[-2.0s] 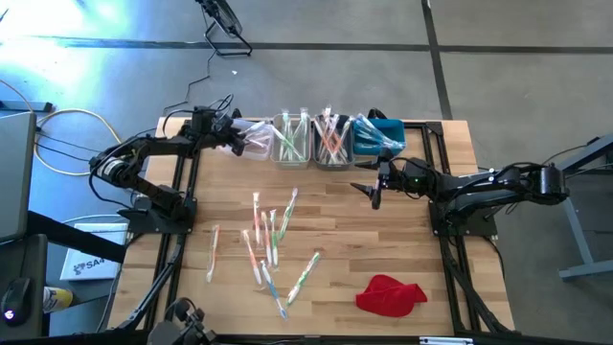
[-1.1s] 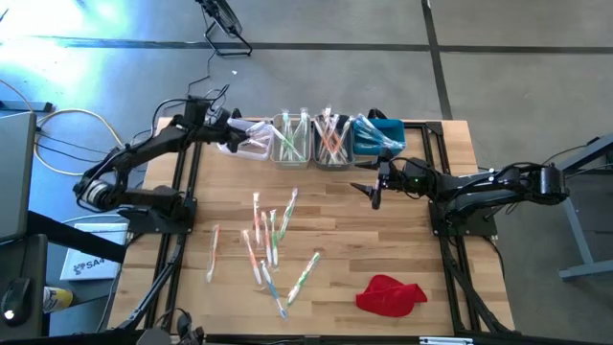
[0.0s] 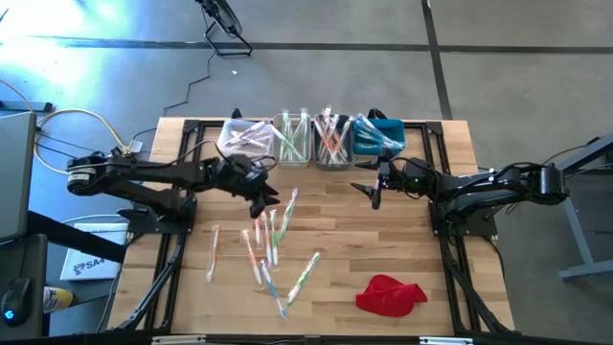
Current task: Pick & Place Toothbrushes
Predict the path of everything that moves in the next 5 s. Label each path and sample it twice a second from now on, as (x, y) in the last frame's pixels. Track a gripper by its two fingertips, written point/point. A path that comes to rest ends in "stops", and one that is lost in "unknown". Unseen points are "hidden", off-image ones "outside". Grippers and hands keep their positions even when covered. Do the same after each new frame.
wrapped orange toothbrush: (214, 253) (214, 253) (214, 253) (214, 253) (214, 253) (216, 254) (216, 254) (213, 254) (214, 254) (232, 254) (255, 254)
robot's left gripper: (278, 194)/(280, 201) (277, 209)/(279, 215) (245, 236)/(252, 239) (222, 247)/(231, 249) (206, 245)/(215, 246) (211, 248)/(220, 249) (211, 249)/(220, 250) (213, 248)/(216, 248) (216, 248)/(217, 248) (237, 251)/(238, 252) (260, 250)/(261, 250)

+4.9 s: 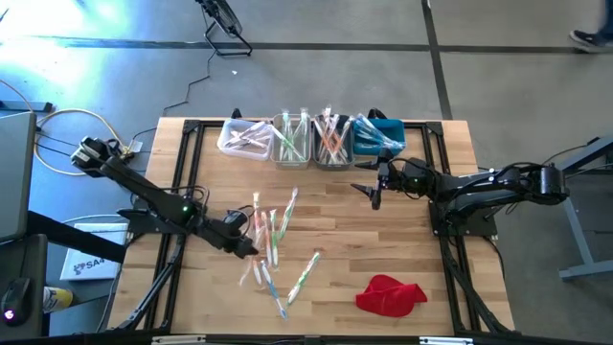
wrapped orange toothbrush: (252, 258) (273, 227) (280, 198) (290, 185) (300, 181) (306, 180) (311, 179) (315, 180) (318, 180) stops
robot's left gripper: (257, 252)/(257, 253) (277, 226)/(277, 227) (286, 196)/(286, 196) (289, 181)/(289, 182) (303, 179)/(303, 180) (308, 177)/(308, 178) (316, 179)/(316, 180) (320, 179)/(320, 180) (320, 178)/(320, 180) (323, 180)/(324, 181) (326, 181)/(326, 183)
robot's right gripper: (351, 184)/(355, 166) (351, 184)/(355, 166) (351, 184)/(355, 166) (351, 183)/(354, 165) (351, 182)/(354, 165) (349, 186)/(351, 168) (332, 191)/(333, 173) (321, 196)/(321, 177) stops

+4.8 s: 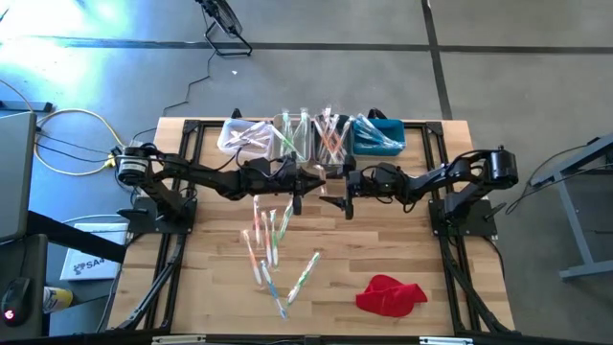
wrapped orange toothbrush: (323, 180) (322, 181) (322, 182) (322, 183) (322, 183) (322, 183) (322, 182) (322, 181) (324, 173) (330, 150) (334, 137)
robot's left gripper: (326, 180)/(326, 182) (326, 181)/(326, 183) (326, 181)/(326, 183) (326, 182)/(326, 183) (326, 181)/(326, 184) (324, 177)/(326, 185) (324, 178)/(326, 186) (316, 177)/(318, 185) (297, 175)/(299, 184) (286, 176)/(288, 185) (286, 177)/(287, 186)
robot's right gripper: (320, 197)/(320, 179) (320, 193)/(320, 183) (320, 190)/(320, 185) (320, 189)/(320, 187) (320, 189)/(320, 187) (320, 189)/(320, 187) (320, 187)/(320, 185) (321, 186)/(321, 185) (322, 182)/(322, 180) (331, 149)/(332, 147) (342, 134)/(343, 133)

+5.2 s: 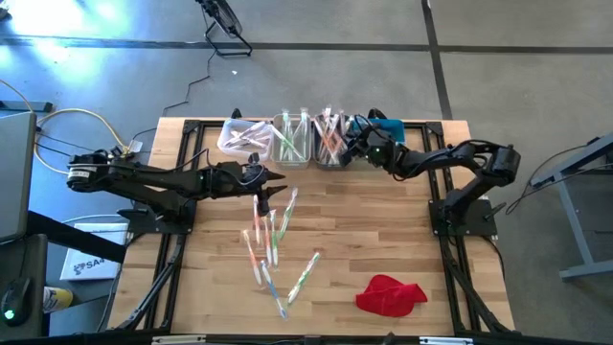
robot's right gripper: (341, 136)/(342, 135) (339, 143)/(340, 142) (338, 143)/(345, 138) (335, 141)/(340, 136) (332, 162)/(332, 160) (325, 182)/(325, 182) (323, 189)/(323, 189) (336, 182)/(336, 182) (362, 176)/(362, 176) (367, 172)/(367, 171) (366, 166)/(366, 166)

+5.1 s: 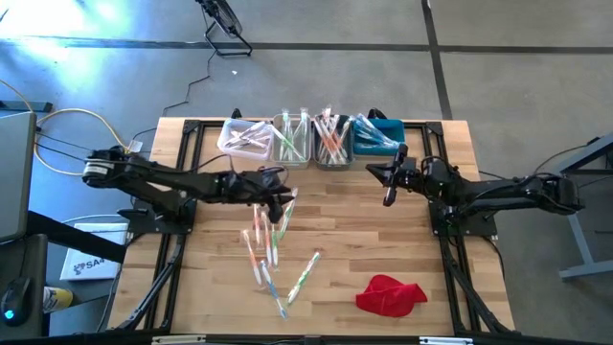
wrapped green toothbrush: (288, 214) (288, 214) (288, 214) (288, 214) (288, 214) (288, 214) (284, 211) (285, 209) (291, 172) (288, 140) (287, 129)
robot's left gripper: (291, 190)/(294, 196) (286, 192)/(291, 197) (294, 195)/(299, 199) (292, 199)/(297, 203) (291, 200)/(296, 205) (290, 201)/(296, 205) (293, 203)/(294, 204) (301, 199)/(301, 200) (295, 161)/(296, 162) (290, 128)/(291, 128) (292, 116)/(292, 116)

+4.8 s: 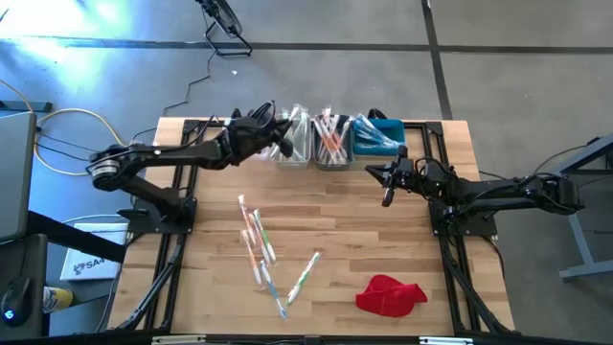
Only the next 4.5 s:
robot's left gripper: (292, 121)/(292, 121) (294, 115)/(295, 116) (296, 122)/(297, 122) (293, 123)/(294, 123) (293, 127)/(294, 128) (292, 128)/(294, 129) (290, 125)/(296, 127) (304, 129)/(308, 133) (297, 160)/(299, 163) (289, 196)/(292, 200)

